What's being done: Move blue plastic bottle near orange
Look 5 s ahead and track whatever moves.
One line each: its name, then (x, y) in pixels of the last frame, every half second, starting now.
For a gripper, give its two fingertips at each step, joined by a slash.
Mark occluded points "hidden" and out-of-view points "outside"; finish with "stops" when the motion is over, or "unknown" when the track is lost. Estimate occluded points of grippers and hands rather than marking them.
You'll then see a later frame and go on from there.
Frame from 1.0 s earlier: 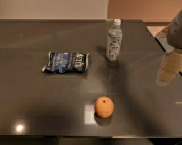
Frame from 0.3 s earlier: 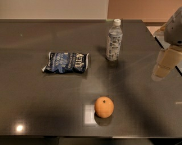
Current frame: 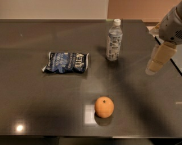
clear plastic bottle with blue label: (114, 41) (114, 41) (114, 41) (114, 41) (114, 41) (114, 41) (115, 40) (117, 39) (119, 39) (126, 42) (131, 51)
robot gripper: (149, 72)/(150, 32) (140, 65)/(144, 30) (133, 59)/(139, 28) (127, 55)/(134, 27) (121, 50)/(129, 25) (117, 46)/(124, 27) (114, 43)/(119, 30) (117, 41)/(122, 30) (120, 40)/(125, 29) (128, 44)/(132, 33) (135, 54)/(138, 40)

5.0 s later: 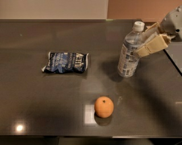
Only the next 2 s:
clear plastic bottle with blue label: (131, 51) (131, 60) (132, 69) (132, 76) (133, 79)
robot gripper: (135, 54)/(138, 40) (136, 64)/(138, 49) (137, 73)/(139, 58) (138, 81)/(140, 65) (138, 84)/(141, 68)

